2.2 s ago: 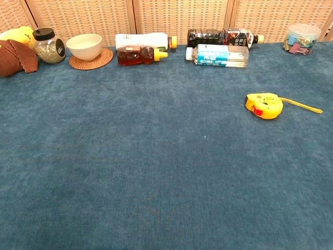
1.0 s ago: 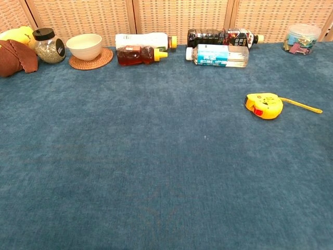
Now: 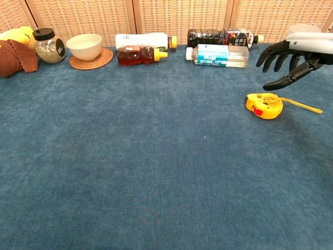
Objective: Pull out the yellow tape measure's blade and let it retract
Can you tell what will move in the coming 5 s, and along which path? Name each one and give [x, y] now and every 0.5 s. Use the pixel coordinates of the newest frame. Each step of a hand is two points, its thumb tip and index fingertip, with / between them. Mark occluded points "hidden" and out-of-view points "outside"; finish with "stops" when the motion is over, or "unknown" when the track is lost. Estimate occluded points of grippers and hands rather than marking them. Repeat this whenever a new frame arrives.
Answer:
yellow tape measure: [265, 106] [265, 106] [265, 106] [266, 106] [269, 107] [270, 108] [271, 109] [269, 106] [263, 95] [262, 85] [261, 76]
right robot hand: [265, 87]/[258, 66] [256, 103]/[249, 81] [257, 111]/[252, 89] [259, 113]/[258, 93] [260, 114]/[263, 94] [261, 116]/[263, 95] [262, 118]/[264, 96] [261, 114]/[262, 93] [256, 103]/[257, 80] [254, 94]/[255, 69] [254, 86]/[254, 58]

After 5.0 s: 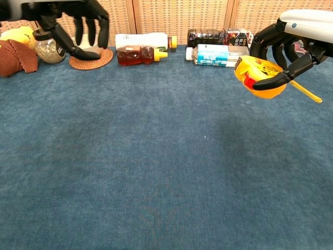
yellow tape measure: [261, 76] [257, 81] [254, 83] [253, 81] [253, 78] [251, 74] [241, 74] [230, 75] [225, 73] [225, 72] [227, 71]
left robot hand: [99, 56]/[104, 47] [138, 59]/[140, 49] [170, 51]/[163, 46] [189, 46]/[178, 44] [197, 49]/[190, 47] [203, 53]/[201, 50] [198, 51]/[196, 49] [198, 51]/[197, 49] [204, 53]/[203, 50] [206, 55]/[206, 50] [206, 56]/[206, 51]
right robot hand: [254, 86]/[254, 58] [250, 91]/[250, 63] [247, 93]/[247, 64] [247, 92]/[246, 62] [246, 89]/[246, 59] [246, 85]/[245, 55] [238, 86]/[234, 54] [228, 88]/[224, 55] [222, 86]/[219, 53] [221, 85]/[218, 52] [224, 83]/[221, 51]

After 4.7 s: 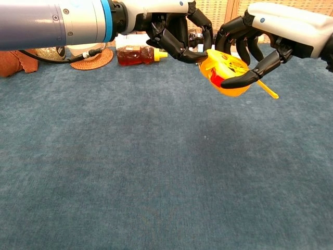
yellow tape measure: [226, 72] [228, 71] [232, 70] [234, 70] [241, 74] [257, 86] [277, 95] [294, 103] [307, 109] [306, 109] [285, 102]
left robot hand: [207, 56]/[207, 51] [205, 56]/[204, 52] [203, 54]/[191, 48] [198, 55]/[186, 46] [187, 56]/[174, 47] [170, 64]/[157, 55] [144, 71]/[129, 63] [109, 78]/[93, 70] [79, 84]/[63, 76] [77, 85]/[60, 78] [109, 82]/[94, 74]
right robot hand: [222, 84]/[219, 52] [225, 83]/[222, 51] [228, 82]/[226, 51] [230, 81]/[228, 50] [238, 85]/[236, 55] [255, 98]/[251, 68] [275, 106]/[268, 78] [292, 115]/[284, 87] [305, 121]/[296, 93] [304, 122]/[296, 93] [283, 115]/[276, 86]

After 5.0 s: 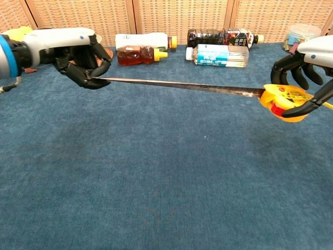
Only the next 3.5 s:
yellow tape measure: [285, 102] [266, 97] [271, 100] [268, 114] [263, 122] stops
left robot hand: [109, 82]/[94, 74] [151, 86]/[140, 82] [144, 79]/[156, 67] [96, 64]/[110, 52] [70, 68]/[85, 55] [59, 71]/[74, 57] [32, 76]/[36, 69] outside
right robot hand: [283, 115]/[276, 86] [261, 109]/[257, 81] [267, 111]/[262, 83] [264, 125]/[260, 99] [265, 133]/[253, 107] [273, 118]/[259, 90] [298, 85]/[301, 67] outside

